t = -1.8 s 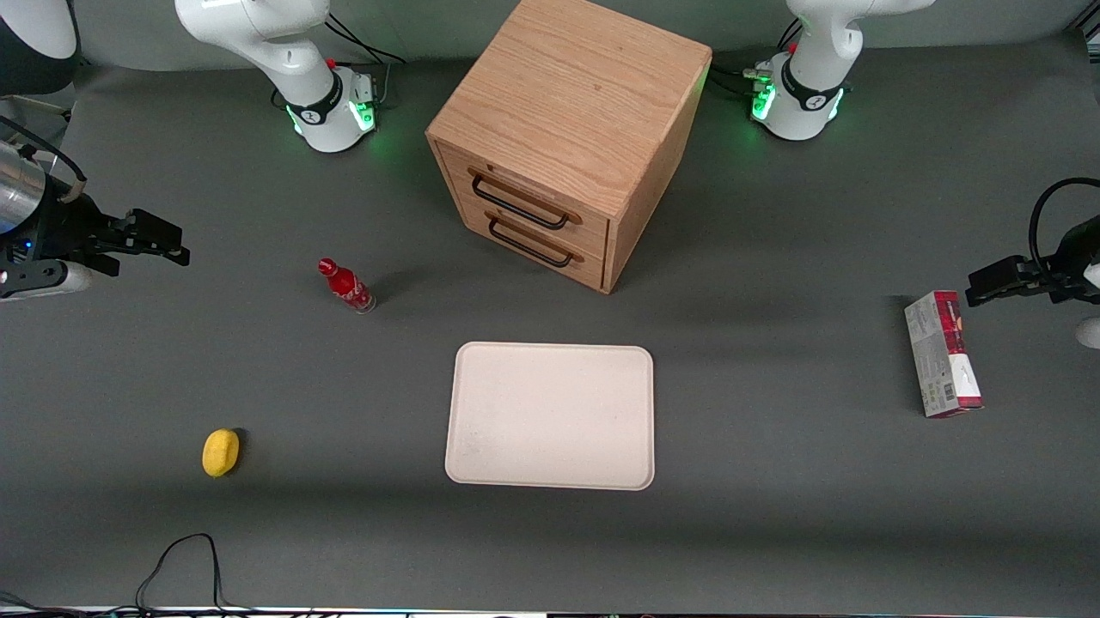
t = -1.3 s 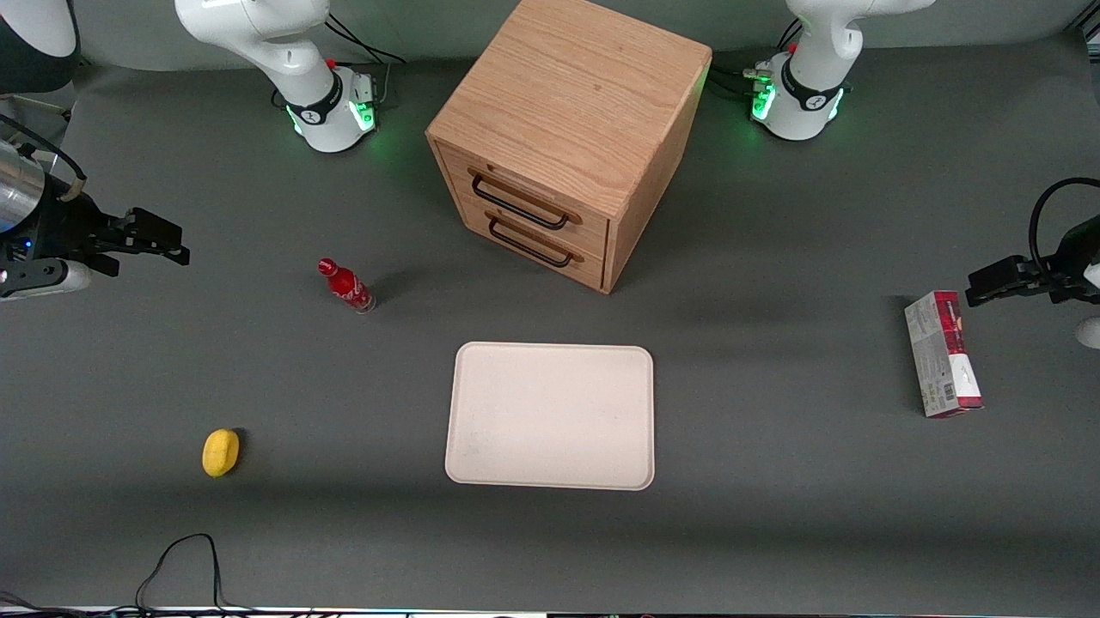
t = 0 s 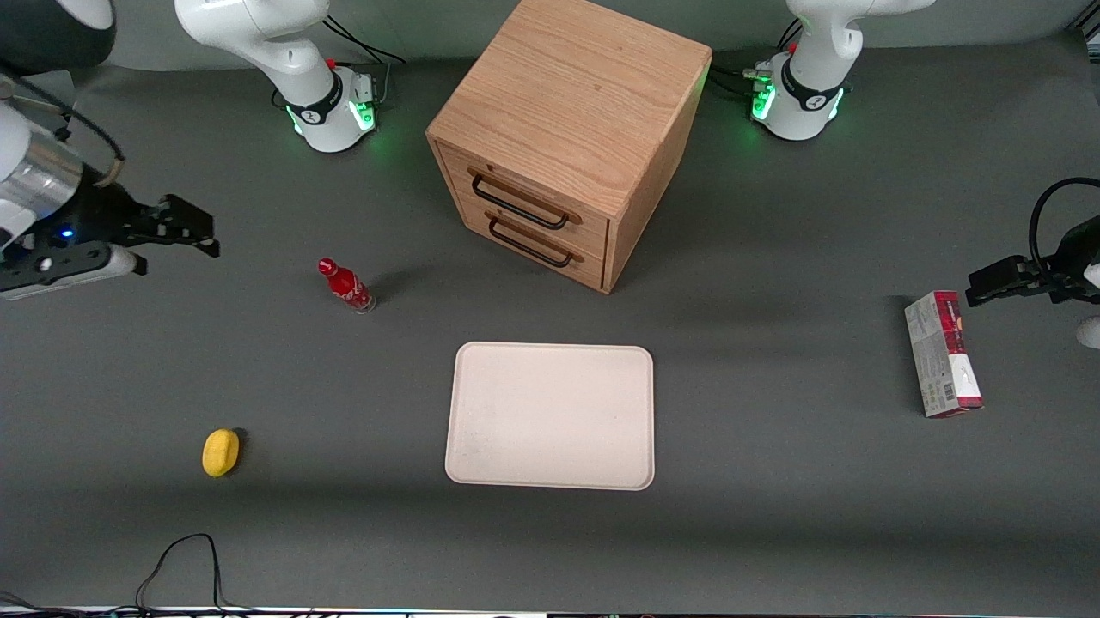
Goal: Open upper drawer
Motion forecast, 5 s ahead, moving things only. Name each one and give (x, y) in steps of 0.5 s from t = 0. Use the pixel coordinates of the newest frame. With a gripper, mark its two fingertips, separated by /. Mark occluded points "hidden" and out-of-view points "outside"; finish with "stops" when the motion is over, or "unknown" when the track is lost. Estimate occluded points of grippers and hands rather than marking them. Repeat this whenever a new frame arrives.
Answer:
upper wooden drawer with black handle: (560, 141) (560, 141) (560, 141) (560, 141) (560, 141) (560, 141) (560, 141) (560, 141) (560, 141) (555, 150) (547, 164)
gripper: (150, 268)/(216, 252) (247, 265)/(305, 238) (360, 258)/(412, 221) (442, 253)/(478, 203) (473, 257)/(499, 206) (488, 245)/(512, 196) (490, 240)/(513, 192) (495, 246)/(518, 199) (496, 255)/(520, 208) (488, 265)/(514, 219) (473, 280)/(501, 235)

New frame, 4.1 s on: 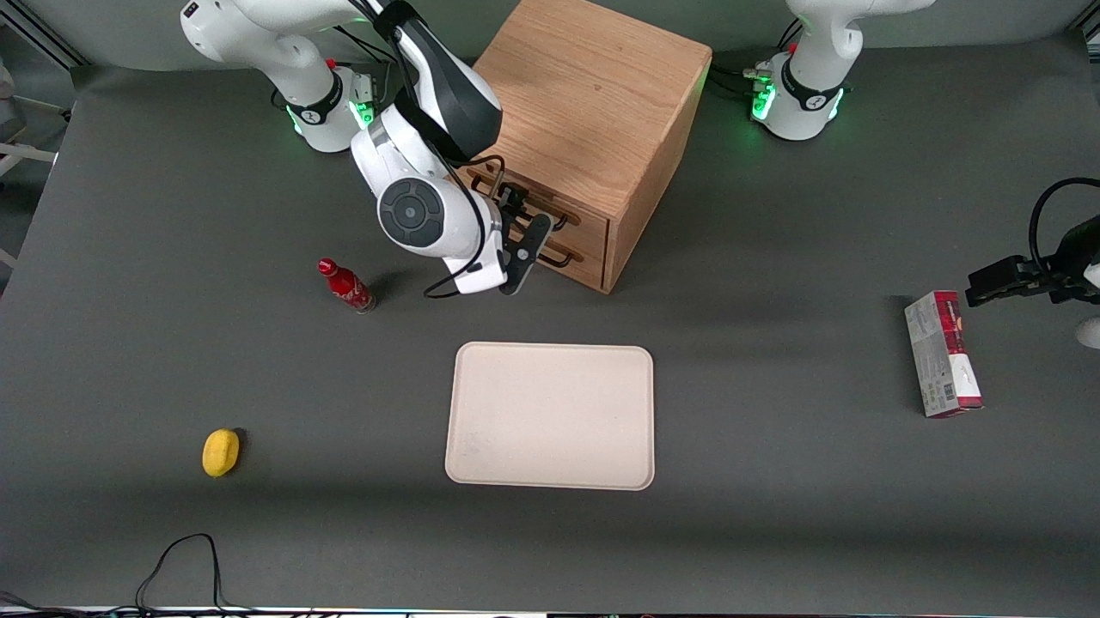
upper wooden drawer with black handle: (560, 141) (552, 154) (544, 167) (536, 180) (528, 192) (519, 208) (509, 224) (501, 237) (493, 250) (489, 258) (486, 263)
gripper: (496, 255)/(520, 209) (481, 271)/(508, 226) (471, 283)/(499, 238) (463, 297)/(492, 252) (457, 308)/(487, 264) (447, 328)/(477, 283) (431, 347)/(464, 304) (420, 360)/(454, 318) (409, 376)/(444, 334) (401, 385)/(437, 344) (396, 388)/(433, 347)

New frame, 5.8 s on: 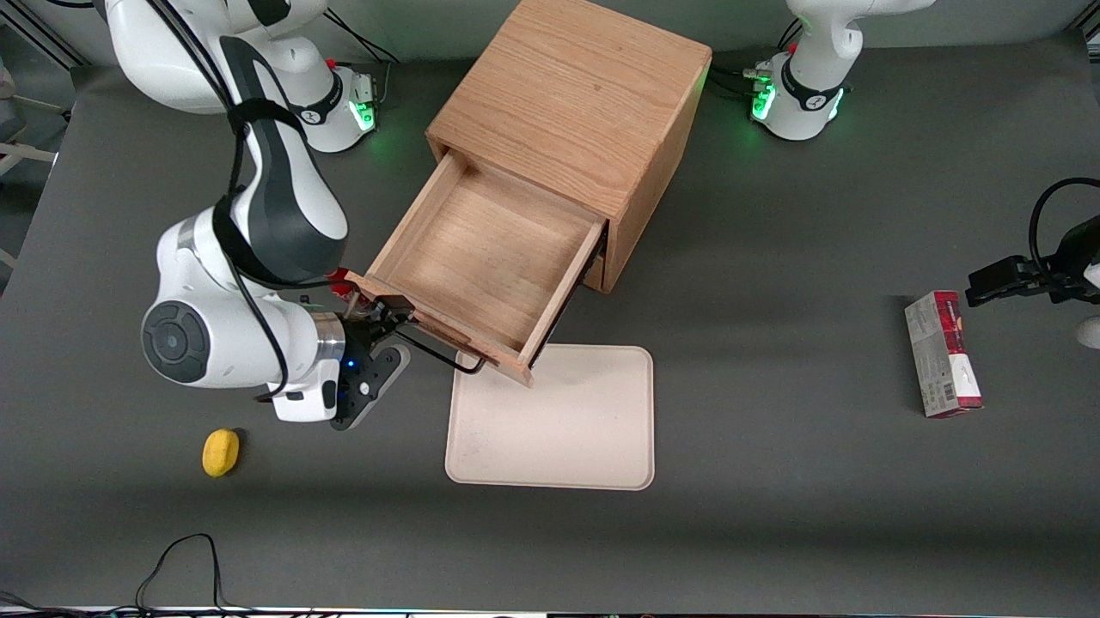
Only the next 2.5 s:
gripper: (378, 367)/(413, 323) (308, 328)/(349, 282) (202, 311)/(251, 278) (173, 278)/(235, 259) (174, 252)/(233, 235) (163, 246)/(224, 233)

